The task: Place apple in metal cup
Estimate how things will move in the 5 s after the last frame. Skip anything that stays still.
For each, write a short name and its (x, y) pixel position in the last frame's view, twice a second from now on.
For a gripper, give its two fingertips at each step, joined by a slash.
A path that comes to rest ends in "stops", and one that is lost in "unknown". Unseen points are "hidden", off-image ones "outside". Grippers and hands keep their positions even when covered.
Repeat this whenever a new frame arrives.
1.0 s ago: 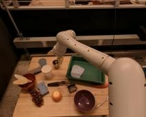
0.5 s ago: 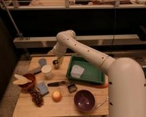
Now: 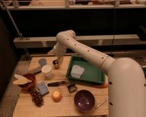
robot's right gripper: (59, 64)/(49, 55) (59, 64)/(49, 55) (59, 64)/(49, 55) (59, 64)/(49, 55) (60, 69)/(49, 59) (62, 89)/(50, 79) (63, 95)/(51, 85) (63, 96)/(51, 86) (62, 100)/(51, 89) (59, 101)/(50, 93) (55, 98)/(53, 95)

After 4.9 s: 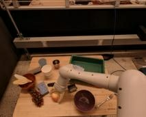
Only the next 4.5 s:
yellow-red apple: (56, 96) (58, 90) (59, 80) (59, 68) (57, 65) (56, 61) (54, 59) (54, 58) (55, 58) (55, 58)
robot's right gripper: (55, 98)/(52, 95) (56, 93)/(55, 92) (58, 80)/(57, 80) (57, 69)/(57, 68) (55, 65)/(54, 64) (54, 60)/(54, 60) (53, 60)/(53, 59) (52, 58)/(52, 57) (54, 58)/(54, 58) (55, 60)/(53, 57)

